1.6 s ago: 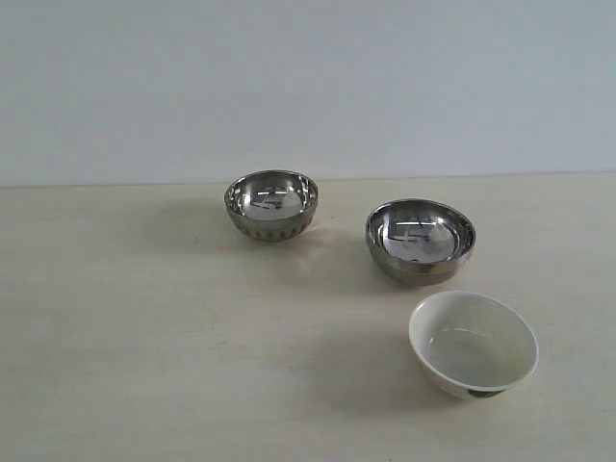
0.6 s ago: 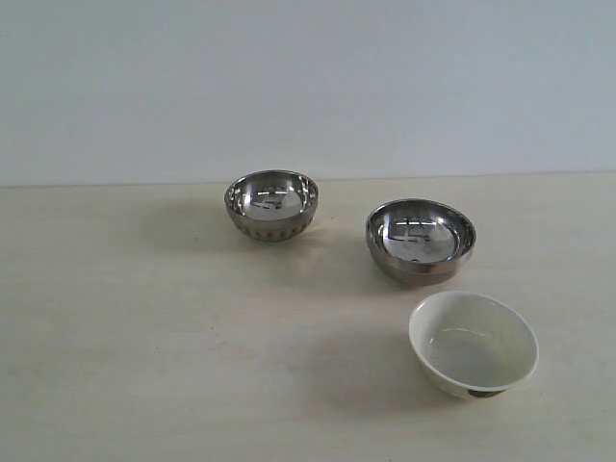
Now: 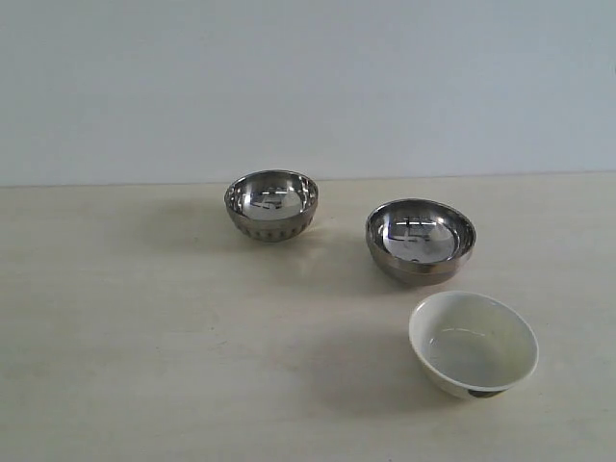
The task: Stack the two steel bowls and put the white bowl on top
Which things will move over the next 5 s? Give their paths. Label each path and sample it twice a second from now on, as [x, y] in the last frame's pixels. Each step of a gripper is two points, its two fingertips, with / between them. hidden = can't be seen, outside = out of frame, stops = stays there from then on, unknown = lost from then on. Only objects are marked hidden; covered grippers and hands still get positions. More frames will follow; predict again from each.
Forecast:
large smooth steel bowl: [421, 242] [421, 242] [421, 242] [409, 242] [403, 243] [401, 226] [399, 204] [328, 245] [292, 313] [269, 323] [269, 323]
robot's right gripper: outside [445, 193]/[529, 210] [413, 224]/[488, 241] [450, 231]/[459, 234] [436, 242]/[472, 251] [437, 251]/[456, 256] [448, 210]/[450, 210] [355, 228]/[357, 228] [338, 293]/[339, 293] [311, 299]/[315, 298] [290, 222]/[332, 220]

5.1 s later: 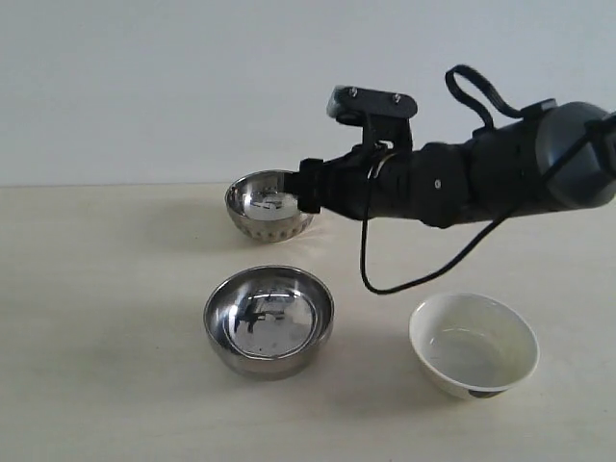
large smooth steel bowl: [269, 322] [269, 322] [269, 322] [269, 322] [269, 322] [269, 322] [270, 322] [274, 319] [278, 314] stops
small dimpled steel bowl: [271, 205] [271, 205] [272, 204] [275, 201] [270, 214] [265, 253] [266, 288] [270, 299] [275, 296] stops
robot's right gripper: [293, 190]/[343, 193] [286, 186]/[332, 194] [302, 213]/[312, 214] [305, 184]/[307, 184] [312, 198]/[313, 198] [314, 266]/[315, 265] [309, 275]/[310, 275] [299, 283]/[309, 281] [282, 264]/[319, 255] [303, 237]/[308, 236] [315, 255]/[315, 255]

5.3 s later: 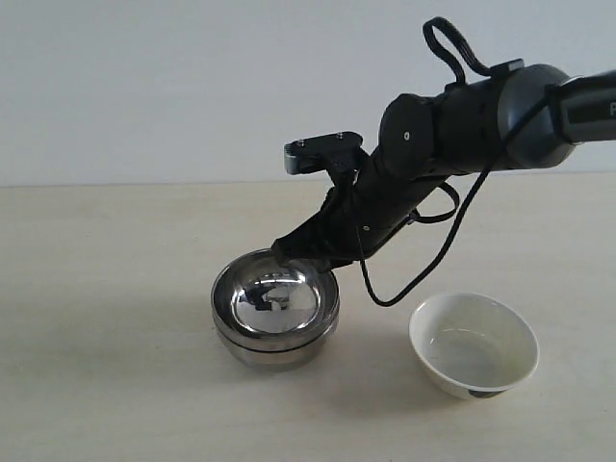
white ceramic bowl: [474, 345] [474, 345] [462, 334] [451, 324] [402, 307] [327, 287] [268, 274] [274, 290] [286, 292] stops
robot's right gripper: [316, 264]/[316, 264] [417, 243]/[453, 233] [473, 304]/[526, 290] [475, 334]/[501, 328] [465, 262]/[465, 262] [355, 223]/[355, 223] [305, 254]/[306, 254] [309, 274]/[309, 273] [285, 264]/[320, 259] [291, 231]/[297, 230] [295, 239]/[295, 239]

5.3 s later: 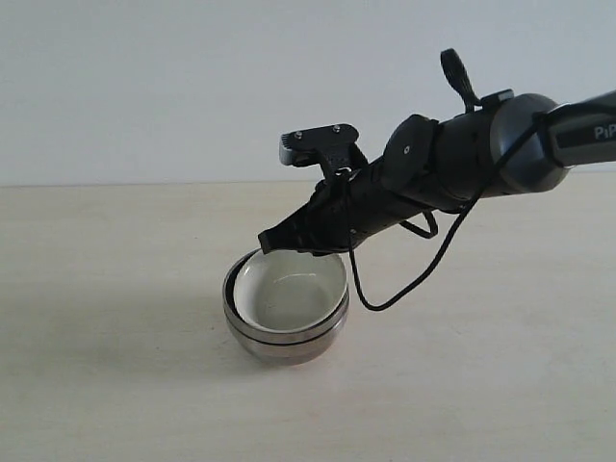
robot's right gripper: [296, 243]/[296, 243] [296, 247]/[296, 247] [296, 232]/[296, 232] [299, 248]/[299, 248] [295, 264]/[295, 264] [290, 227]/[290, 227] [298, 235]/[298, 235] [299, 253]/[299, 253] [245, 288]/[245, 288] [235, 309]/[235, 309] [277, 262]/[277, 262]

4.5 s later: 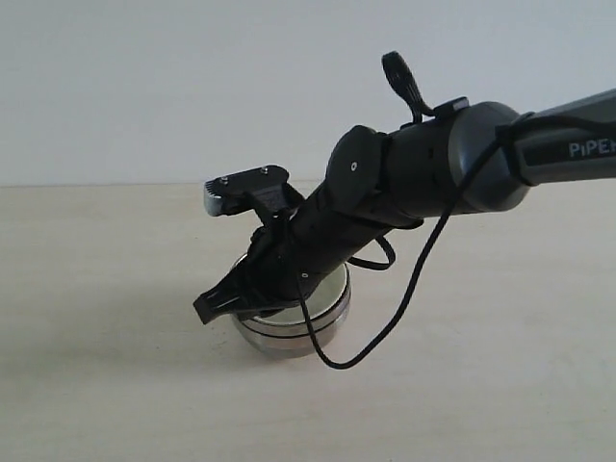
robot's right gripper: [235, 309]/[235, 309] [277, 262]/[277, 262] [343, 275]/[343, 275] [337, 274]/[337, 274] [328, 270]/[328, 270] [246, 265]/[246, 265] [234, 269]/[234, 269] [222, 280]/[222, 280] [218, 241]/[218, 241] [315, 241]/[315, 241] [312, 240]/[312, 240]

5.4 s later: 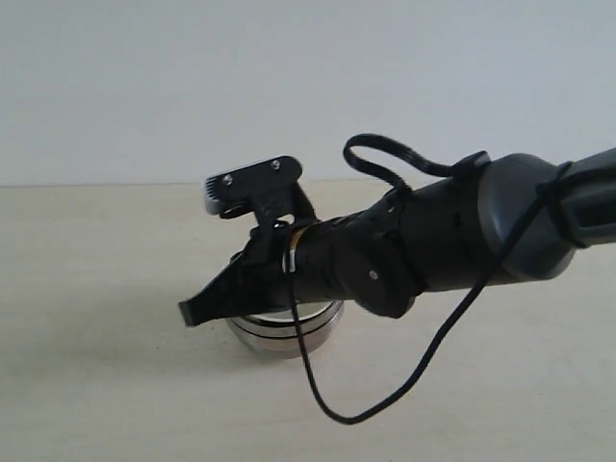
robot's right gripper: [232, 279]/[232, 279] [225, 301]/[225, 301] [229, 285]/[229, 285] [255, 193]/[255, 193] [466, 133]/[466, 133] outside outside outside outside outside outside

